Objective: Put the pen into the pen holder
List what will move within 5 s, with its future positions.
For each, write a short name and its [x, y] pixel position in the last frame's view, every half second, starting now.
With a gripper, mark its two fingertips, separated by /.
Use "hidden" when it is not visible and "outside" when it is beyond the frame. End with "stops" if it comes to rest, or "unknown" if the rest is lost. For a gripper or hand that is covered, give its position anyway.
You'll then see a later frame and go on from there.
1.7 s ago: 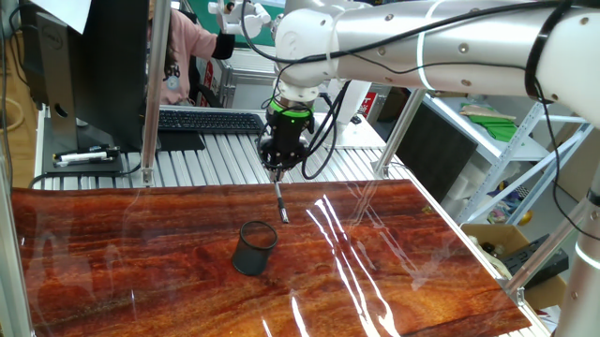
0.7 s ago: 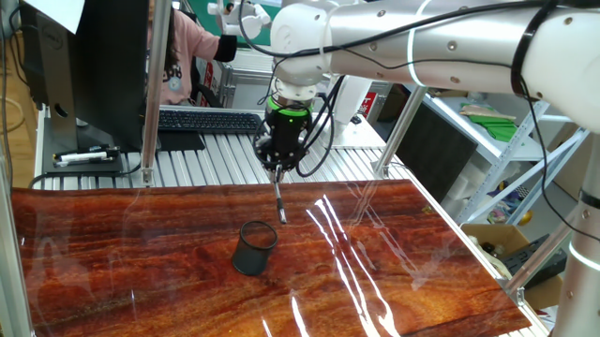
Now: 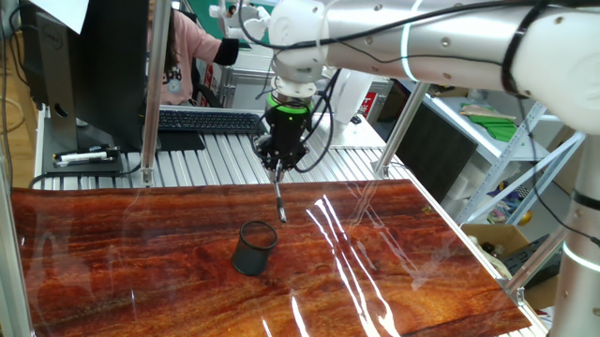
black and silver pen: [278, 199] [279, 199] [279, 199] [279, 199] [276, 198] [267, 194] [264, 193] [261, 192] stops
gripper: [271, 181]/[274, 181] [271, 181]/[274, 181] [272, 181]/[274, 181] [271, 180]/[274, 180] [270, 178]/[272, 178] [262, 174]/[264, 175] [258, 173]/[261, 173] stops

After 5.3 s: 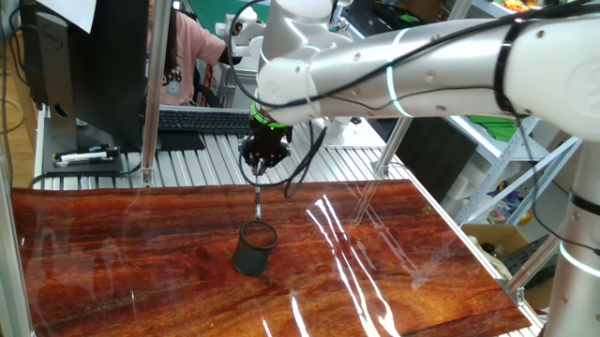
black and silver pen: [258, 193] [259, 195] [258, 197] [256, 198] [255, 201] [257, 204] [257, 207] stops
gripper: [254, 173]/[256, 173] [255, 175]/[257, 175] [254, 177]/[257, 177] [252, 179]/[255, 179] [253, 181]/[255, 181] [254, 186]/[257, 186] stops

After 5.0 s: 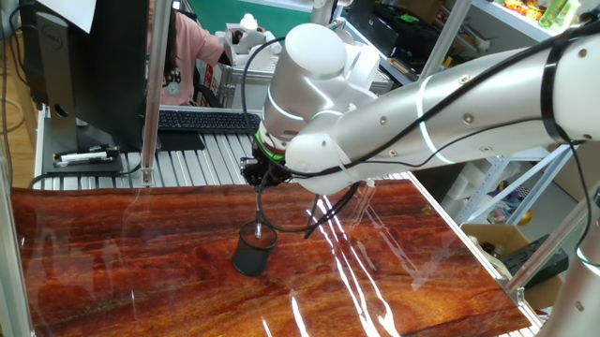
black and silver pen: [259, 210] [258, 210] [255, 212] [254, 215] [254, 231] [254, 242] stops
gripper: [254, 189]/[257, 189] [254, 190]/[257, 190] [251, 192]/[253, 192] [250, 193]/[253, 193] [251, 193]/[255, 193] [250, 192]/[258, 192] [261, 180]/[261, 180] [270, 167]/[270, 167] [278, 163]/[278, 163] [286, 168]/[286, 168] [285, 165]/[285, 165]

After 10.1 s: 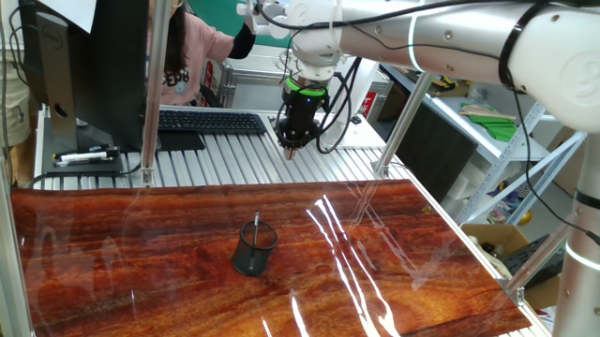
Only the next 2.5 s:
gripper: [286, 158]/[286, 158] [285, 157]/[285, 157] [289, 158]/[289, 158] [304, 169]/[304, 169] stops

